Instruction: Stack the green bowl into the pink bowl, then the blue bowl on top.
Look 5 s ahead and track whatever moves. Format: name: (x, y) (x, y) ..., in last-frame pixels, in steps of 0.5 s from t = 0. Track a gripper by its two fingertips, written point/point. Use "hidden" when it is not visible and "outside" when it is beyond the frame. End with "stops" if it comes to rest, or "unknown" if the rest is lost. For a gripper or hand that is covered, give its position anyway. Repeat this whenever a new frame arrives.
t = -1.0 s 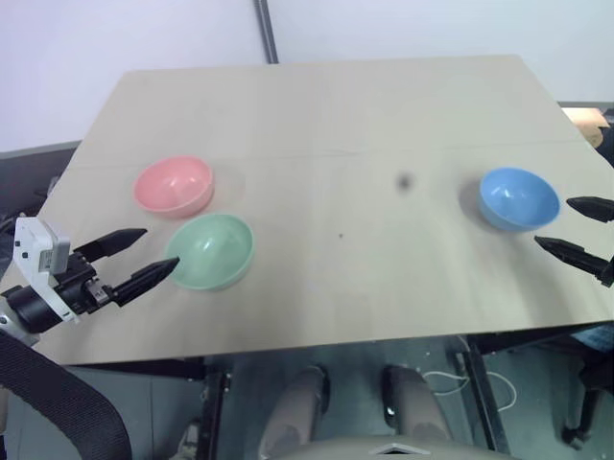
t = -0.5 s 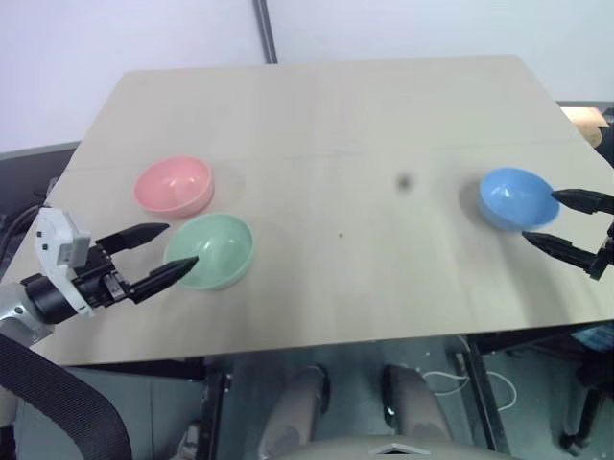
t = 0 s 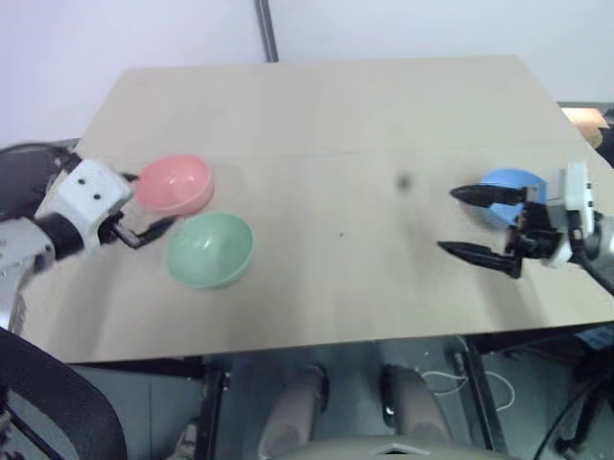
pink bowl: (174, 186) (174, 186) (176, 176) (294, 123) (351, 209) (351, 209) (351, 209) (351, 209) (358, 209) stops
green bowl: (209, 251) (209, 251) (209, 251) (209, 251) (204, 251) (194, 257) (204, 251) (208, 250) (210, 203) (350, 172) (359, 202)
blue bowl: (518, 198) (518, 198) (518, 198) (518, 198) (507, 195) (497, 191) (509, 195) (517, 197) stops
left gripper: (142, 178)/(178, 217) (167, 171)/(167, 218) (182, 188)/(178, 202) (280, 156)/(288, 168) (330, 211)/(315, 234) (279, 174)/(266, 227) (159, 254)/(171, 306) (178, 249)/(186, 303) (204, 233)/(204, 245) (321, 201)/(324, 211) (334, 164)/(331, 196)
right gripper: (449, 192)/(436, 242) (417, 192)/(406, 244) (413, 173)/(395, 227) (427, 164)/(406, 216) (450, 172)/(421, 221) (446, 169)/(417, 218) (422, 194)/(410, 250) (412, 203)/(406, 264) (415, 200)/(408, 261) (446, 199)/(427, 257) (477, 183)/(445, 227)

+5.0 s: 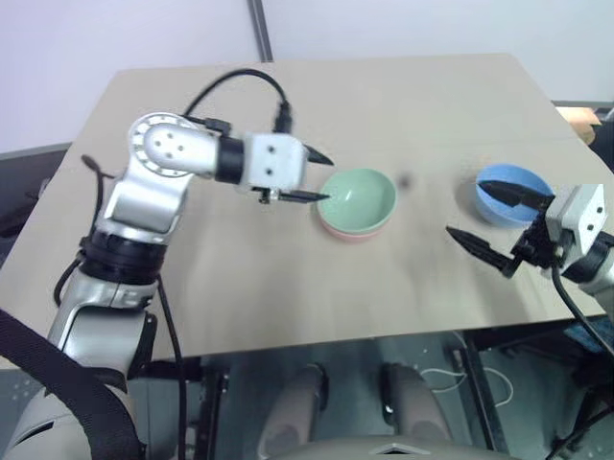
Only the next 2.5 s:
blue bowl: (517, 197) (517, 197) (486, 186) (412, 164) (365, 190) (358, 197)
left gripper: (334, 164)/(331, 196) (286, 162)/(310, 203) (282, 168)/(303, 213) (273, 173)/(294, 218) (267, 177)/(289, 218) (263, 170)/(289, 210)
right gripper: (477, 183)/(445, 227) (510, 198)/(477, 220) (479, 201)/(455, 217) (409, 184)/(385, 203) (358, 186)/(343, 226) (397, 171)/(375, 215)

